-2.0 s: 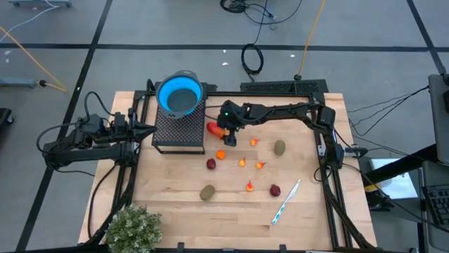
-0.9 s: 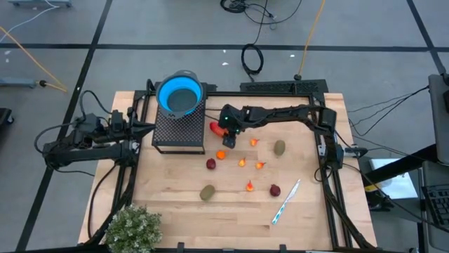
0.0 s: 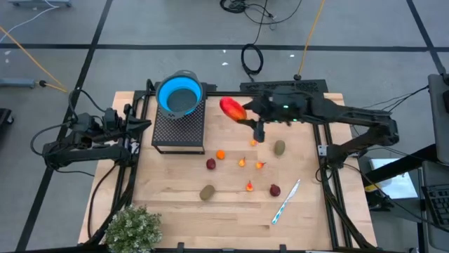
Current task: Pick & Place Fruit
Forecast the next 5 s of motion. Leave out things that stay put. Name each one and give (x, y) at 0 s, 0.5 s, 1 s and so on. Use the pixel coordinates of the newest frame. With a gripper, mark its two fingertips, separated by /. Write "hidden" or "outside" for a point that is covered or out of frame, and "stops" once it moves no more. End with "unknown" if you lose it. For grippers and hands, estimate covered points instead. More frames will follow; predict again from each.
red-orange mango: (233, 109) (247, 121) (277, 134) (287, 133) (294, 146) (301, 160) (285, 131) (269, 102) (258, 90) (249, 100) (238, 114)
robot's left gripper: (152, 122)/(152, 123) (152, 122)/(152, 123) (152, 122)/(152, 123) (152, 122)/(152, 123) (152, 122)/(152, 123) (152, 122)/(152, 123) (152, 121)/(152, 122) (151, 117)/(151, 118) (153, 112)/(153, 113) (179, 105)/(180, 110) (204, 104)/(205, 117)
robot's right gripper: (238, 120)/(239, 110) (248, 131)/(249, 117) (274, 141)/(277, 125) (284, 139)/(283, 123) (309, 169)/(296, 157) (305, 169)/(293, 157) (274, 103)/(278, 96) (268, 97)/(278, 90) (262, 96)/(268, 89) (247, 105)/(255, 96) (237, 127)/(240, 114)

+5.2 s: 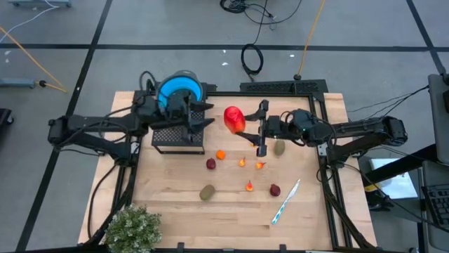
red-orange mango: (234, 120) (235, 121) (235, 122) (235, 123) (234, 122) (233, 122) (227, 117) (207, 96) (192, 83) (186, 81) (183, 83)
robot's left gripper: (214, 106)/(215, 119) (226, 112)/(224, 126) (225, 117)/(222, 130) (230, 115)/(227, 130) (231, 112)/(228, 129) (236, 116)/(233, 130) (234, 117)/(232, 127) (210, 92)/(213, 101) (190, 76)/(197, 83) (182, 77)/(189, 82) (181, 82)/(188, 86)
robot's right gripper: (236, 131)/(237, 119) (237, 137)/(236, 125) (241, 133)/(240, 121) (238, 134)/(238, 121) (235, 134)/(235, 122) (233, 132)/(233, 120) (232, 135)/(233, 121) (242, 131)/(245, 119) (257, 121)/(257, 120) (271, 130)/(271, 130) (277, 136)/(277, 136)

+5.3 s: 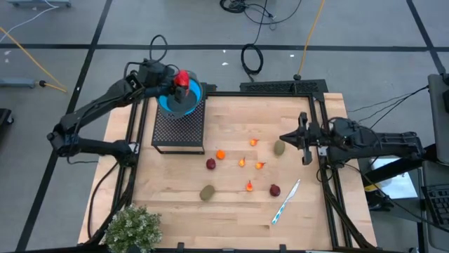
red-orange mango: (182, 84) (182, 89) (183, 94) (184, 97) (186, 100) stops
robot's left gripper: (180, 83)/(187, 87) (182, 89)/(188, 93) (181, 93)/(188, 97) (183, 95)/(190, 99) (182, 94)/(191, 99) (176, 77)/(184, 83) (161, 79)/(164, 83) (161, 91)/(162, 92) (168, 104)/(168, 104) stops
robot's right gripper: (279, 138)/(279, 138) (281, 138)/(281, 138) (282, 138)/(282, 138) (282, 138)/(282, 138) (282, 138)/(282, 138) (283, 136)/(283, 136) (283, 137)/(283, 136) (282, 136)/(282, 136) (268, 141)/(268, 140) (278, 152)/(278, 151) (278, 150)/(282, 147)

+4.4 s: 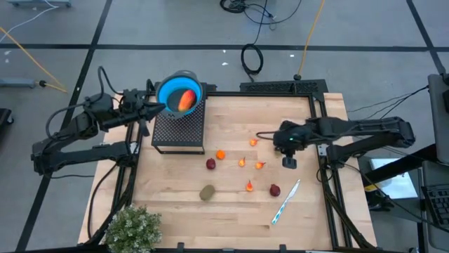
brown kiwi: (279, 148) hidden (279, 148) (279, 148) (280, 150) (280, 150) (280, 150) (280, 150) (279, 149) (271, 146) (261, 140)
robot's right gripper: (276, 151)/(276, 150) (279, 151)/(281, 148) (277, 147)/(286, 143) (272, 146)/(282, 144) (274, 147)/(285, 146) (276, 148)/(286, 144) (276, 151)/(283, 144) (280, 157)/(284, 148) (278, 157)/(283, 148) (276, 154)/(280, 149) (252, 144)/(254, 140)

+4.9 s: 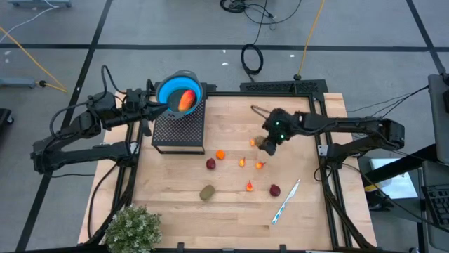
brown kiwi: (261, 142) (261, 133) (261, 124) (262, 117) (262, 116) (262, 116) (256, 116) (250, 116) (243, 115) stops
robot's left gripper: (170, 105)/(170, 106) (175, 107)/(175, 108) (176, 108)/(176, 109) (176, 109)/(176, 110) (176, 109)/(176, 110) (182, 108)/(182, 109) (198, 105)/(198, 106) (210, 104)/(210, 110) (226, 105)/(224, 116) (241, 107)/(239, 119) (246, 110)/(244, 122)
robot's right gripper: (258, 148)/(262, 143) (250, 123)/(247, 119) (262, 115)/(256, 110) (258, 123)/(256, 111) (257, 124)/(257, 110) (258, 123)/(255, 111) (251, 123)/(247, 115) (241, 124)/(238, 116) stops

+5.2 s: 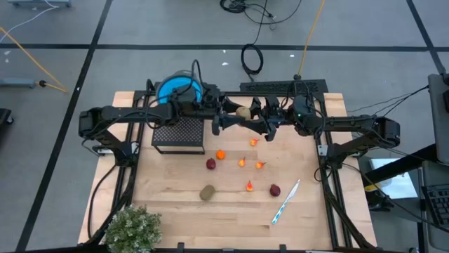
brown kiwi: (243, 115) (239, 110) (227, 104) (203, 97) (179, 89) (173, 91) (173, 99) stops
robot's left gripper: (246, 110)/(245, 119) (245, 109)/(245, 116) (228, 92)/(231, 99) (193, 82)/(199, 87) (177, 85)/(185, 88) (170, 84)/(178, 86) (174, 86)/(182, 88) (176, 88)/(183, 89) stops
robot's right gripper: (240, 121)/(237, 114) (239, 123)/(235, 116) (238, 135)/(235, 128) (238, 134)/(236, 129) (247, 124)/(247, 124) (267, 117)/(267, 117) (274, 120)/(274, 120) (280, 120)/(280, 120) stops

